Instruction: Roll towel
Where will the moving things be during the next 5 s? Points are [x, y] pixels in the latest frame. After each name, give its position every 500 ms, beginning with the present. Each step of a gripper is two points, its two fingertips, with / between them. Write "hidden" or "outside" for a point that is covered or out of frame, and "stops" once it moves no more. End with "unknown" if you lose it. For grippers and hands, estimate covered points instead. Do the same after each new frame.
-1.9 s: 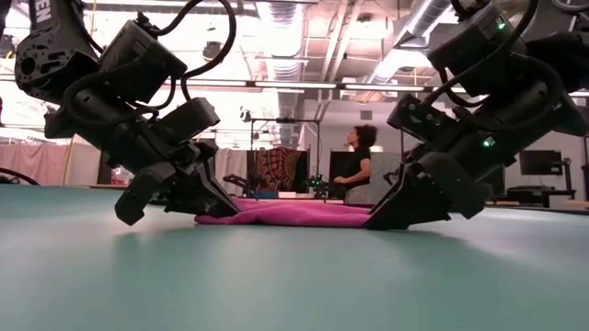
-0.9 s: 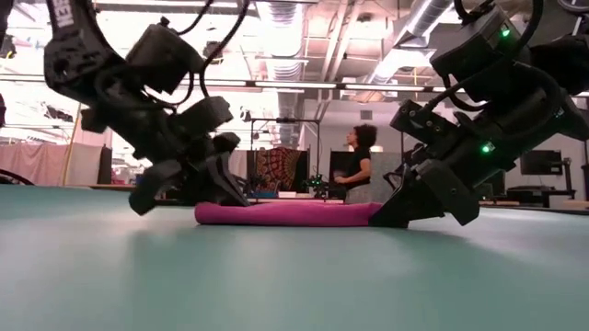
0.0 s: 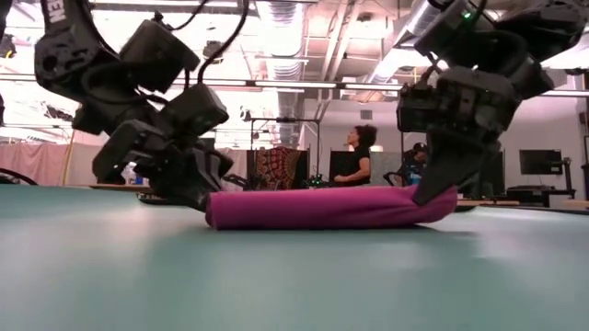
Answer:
pink towel: [329, 208] [329, 202] [333, 199] [342, 200] [353, 200] [361, 201] [359, 201] [342, 199] [332, 195] [334, 198] [336, 202]
robot's left gripper: [227, 221]/[227, 221] [257, 156]/[257, 156] [258, 213]/[258, 213] [244, 240]/[244, 240] [242, 243]/[242, 243] [250, 227]/[250, 227] [268, 142]/[268, 142] [279, 143]/[279, 143] [277, 146]/[277, 146] [279, 138]/[279, 138] [288, 113]/[288, 113]
robot's right gripper: [418, 203]/[418, 205] [408, 179]/[408, 182] [404, 176]/[405, 179] [408, 190]/[409, 193] [420, 204]/[422, 206] [441, 215]/[442, 217] [433, 211]/[434, 213] [407, 189]/[407, 190] [402, 171]/[402, 173] [400, 183]/[400, 184] [401, 200]/[402, 201]

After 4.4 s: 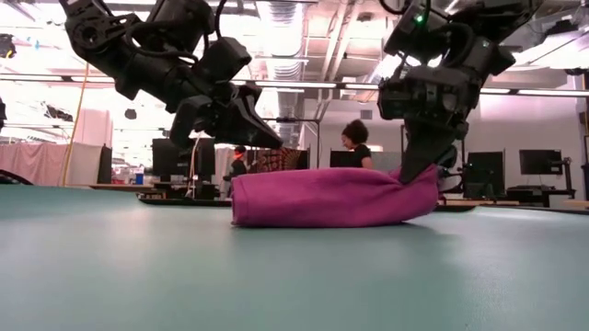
pink towel: [334, 197] [335, 201] [338, 202] [338, 202] [340, 204] [336, 204] [333, 203] [331, 203] [330, 207] stops
robot's left gripper: [279, 140]/[279, 140] [289, 110]/[289, 110] [284, 168]/[284, 168] [284, 162]/[284, 162] [277, 188]/[277, 188] [276, 192]/[276, 192] [269, 199]/[269, 199] [268, 200]/[268, 200] [266, 201]/[266, 201] [300, 155]/[300, 155] [289, 107]/[289, 107]
robot's right gripper: [400, 177]/[400, 178] [401, 200]/[402, 201] [404, 200]/[405, 201] [402, 198]/[403, 199] [401, 196]/[403, 199] [393, 187]/[394, 190] [382, 172]/[386, 180] [354, 138]/[354, 142] [352, 204]/[353, 204] [348, 207]/[348, 207] [343, 157]/[344, 158]

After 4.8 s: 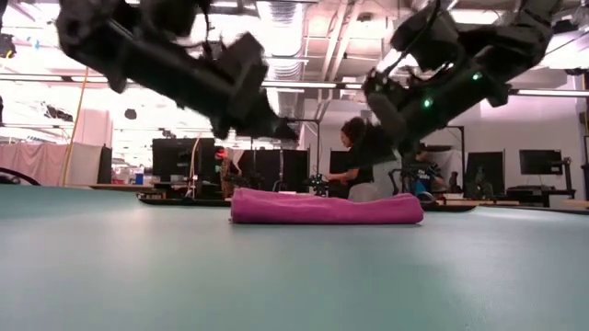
robot's left gripper: [296, 136]/[296, 136] [289, 143]/[289, 143] [268, 197]/[268, 197] [266, 206]/[266, 206] [281, 151]/[281, 151] [281, 191]/[281, 191] [269, 185]/[269, 185] [238, 38]/[238, 38] [185, 37]/[185, 37] [176, 74]/[176, 74] [165, 95]/[165, 95]
robot's right gripper: [341, 168]/[342, 168] [343, 179]/[344, 179] [351, 212]/[352, 212] [346, 193]/[347, 193] [339, 157]/[340, 157] [331, 210]/[332, 210] [312, 169]/[313, 170] [354, 3]/[354, 5] outside [478, 29]/[477, 31] [470, 61]/[469, 62]

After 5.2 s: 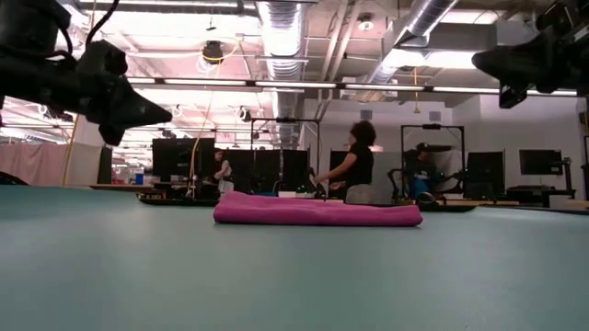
robot's left gripper: [169, 111]/[169, 111] [153, 82]/[153, 82] [141, 92]/[141, 92] [138, 87]/[138, 87] [140, 91]/[140, 91] stops
robot's right gripper: [473, 58]/[472, 60] [474, 53]/[472, 54] [473, 61]/[472, 62] [473, 75]/[472, 76] stops

